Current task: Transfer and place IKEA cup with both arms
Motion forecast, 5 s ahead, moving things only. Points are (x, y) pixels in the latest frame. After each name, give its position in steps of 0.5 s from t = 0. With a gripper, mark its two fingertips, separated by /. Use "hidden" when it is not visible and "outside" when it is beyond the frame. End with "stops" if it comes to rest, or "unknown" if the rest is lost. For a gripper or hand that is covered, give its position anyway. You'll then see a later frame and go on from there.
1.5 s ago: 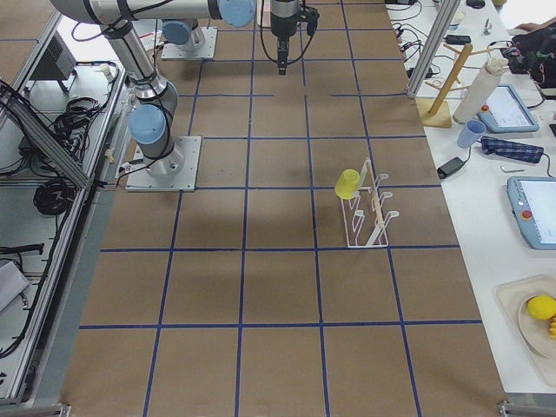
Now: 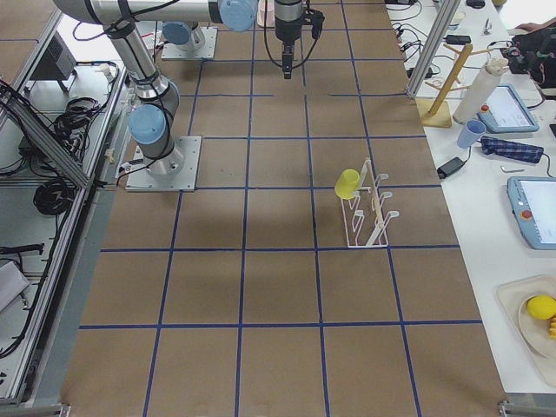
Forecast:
robot's right gripper: (289, 59)/(288, 78) (305, 81)/(304, 100) (320, 110)/(324, 131) (331, 136)/(339, 157) (338, 155)/(347, 175) (342, 164)/(351, 184) (343, 168)/(352, 188) (346, 169)/(355, 190) (346, 168)/(355, 189) (346, 169)/(355, 188) (347, 173)/(353, 187)

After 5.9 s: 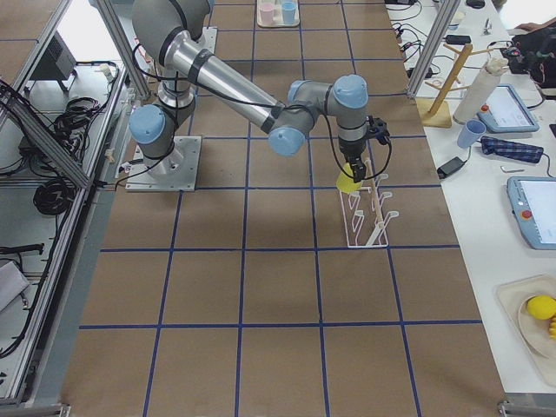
yellow plastic cup: (349, 178) (342, 159) (333, 133) (320, 94) (312, 68) hidden hidden hidden hidden hidden hidden
robot's right gripper: (351, 167)/(358, 181) (343, 153)/(350, 167) (334, 118)/(344, 131) (322, 76)/(330, 90) (308, 43)/(313, 57) outside/(305, 15) outside outside stops

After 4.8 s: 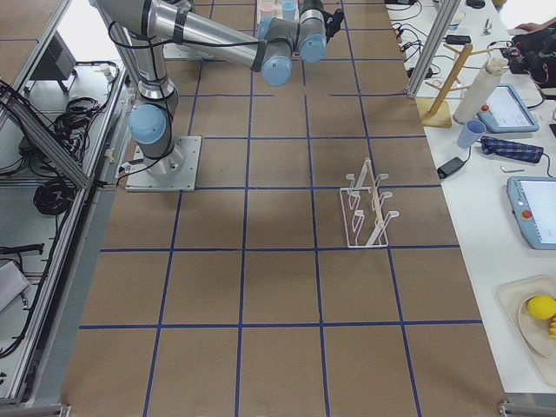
robot's right gripper: outside outside outside outside outside outside/(313, 7) (332, 21)/(318, 44) (319, 44)/(308, 68) (302, 59)/(296, 78) (287, 64)/(285, 81) (286, 65)/(284, 83)

